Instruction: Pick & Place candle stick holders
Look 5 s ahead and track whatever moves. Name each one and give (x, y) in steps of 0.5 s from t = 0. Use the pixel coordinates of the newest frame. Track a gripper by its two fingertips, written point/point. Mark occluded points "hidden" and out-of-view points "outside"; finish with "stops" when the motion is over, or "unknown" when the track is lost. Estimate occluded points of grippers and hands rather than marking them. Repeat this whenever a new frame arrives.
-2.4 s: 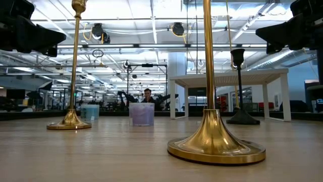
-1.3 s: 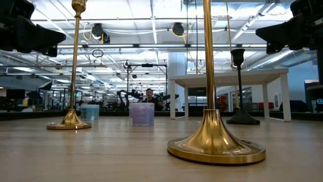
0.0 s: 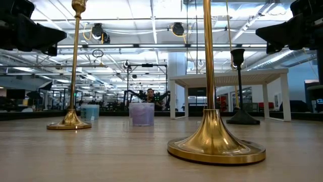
black candlestick holder: (241, 89) (241, 89) (241, 89) (241, 89) (241, 89) (241, 89) (241, 89) (234, 43) (222, 25) (221, 41) (225, 54)
robot's left gripper: (66, 34)/(64, 33) (66, 31)/(64, 30) (66, 30)/(65, 29) (69, 28)/(68, 27) (69, 27)/(68, 26) (70, 28)/(69, 27) (70, 29)/(69, 28) (70, 29)/(69, 28) (70, 26)/(69, 25) (70, 26)/(69, 25) (70, 17)/(69, 16)
robot's right gripper: (258, 35)/(257, 35) (258, 22)/(257, 22) (252, 43)/(249, 47) (245, 52)/(241, 60) (240, 56)/(237, 63) (234, 57)/(232, 61) (231, 54)/(230, 56) (230, 9)/(228, 14) outside (217, 26)/(220, 27) (224, 39)/(228, 40)

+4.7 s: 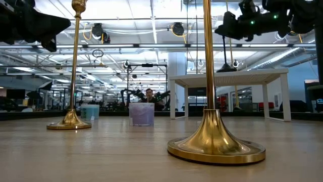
black candlestick holder: (225, 51) (226, 57) (226, 58) (226, 59) (225, 59) stops
robot's right gripper: (221, 32)/(224, 34) (223, 42)/(226, 43) (222, 43)/(227, 45) (221, 40)/(223, 41) (219, 40)/(221, 41) (216, 43)/(221, 45) (223, 42)/(228, 44) (225, 41)/(229, 44) (237, 18)/(227, 30) outside/(219, 17) outside

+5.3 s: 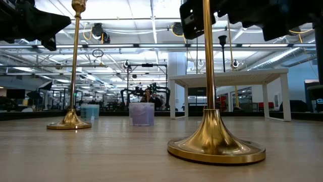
gold candlestick holder: (212, 83) (211, 83) (214, 62) (228, 32) (240, 31) (253, 30) (261, 31) (261, 34) (261, 38) (258, 43) (257, 44)
robot's left gripper: (71, 21)/(70, 19) (71, 21)/(69, 19) (71, 21)/(69, 19) (71, 21)/(70, 20) (71, 23)/(70, 22) (71, 23)/(70, 22) (71, 23)/(70, 22) (71, 22)/(70, 21) (71, 22)/(70, 21) (70, 18)/(69, 17) (71, 33)/(70, 32)
robot's right gripper: outside outside outside outside outside outside (255, 16)/(255, 15) (255, 10)/(255, 10) (252, 19)/(252, 19) (254, 29)/(255, 29) (251, 28)/(257, 29)

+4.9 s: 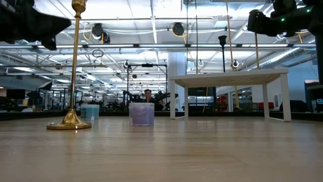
gold candlestick holder: (74, 66) (74, 66) (74, 66) (74, 66) (73, 66) (74, 64) (93, 52) (136, 27) (176, 24) (188, 40) (187, 49)
robot's left gripper: (71, 24)/(70, 22) (66, 44)/(55, 38) (80, 46)/(65, 36) (88, 44)/(72, 33) (93, 49)/(84, 43) (94, 42)/(92, 40) (104, 14)/(104, 14) outside outside (195, 25)/(195, 25) (193, 32)/(193, 32)
robot's right gripper: (251, 28)/(256, 29) (255, 30)/(265, 30) (253, 37)/(263, 37) (259, 39)/(270, 38) (260, 39)/(271, 37) (258, 34)/(267, 34) (255, 17)/(258, 21) (256, 7)/(255, 14) (255, 9)/(254, 15) stops

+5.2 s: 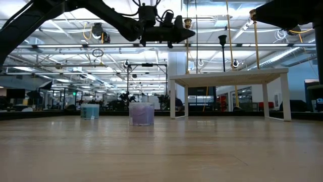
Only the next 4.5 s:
gold candlestick holder: (188, 49) (190, 49) (191, 49) (191, 49) (191, 47) (193, 48) (196, 50) stops
robot's left gripper: (195, 31)/(195, 31) (197, 33)/(199, 31) (198, 36)/(201, 32) (195, 51)/(198, 49) (197, 48)/(198, 48) (201, 39)/(201, 38) (200, 50)/(201, 49) (194, 48)/(198, 46) (161, 29)/(162, 26) (126, 36)/(125, 33)
robot's right gripper: (255, 11)/(253, 17) (255, 11)/(253, 17) (255, 11)/(253, 17) (255, 11)/(253, 17) (255, 11)/(253, 17) (255, 11)/(253, 17) (255, 11)/(253, 17) (255, 13)/(253, 20) (256, 11)/(253, 19) (248, 17)/(248, 25)

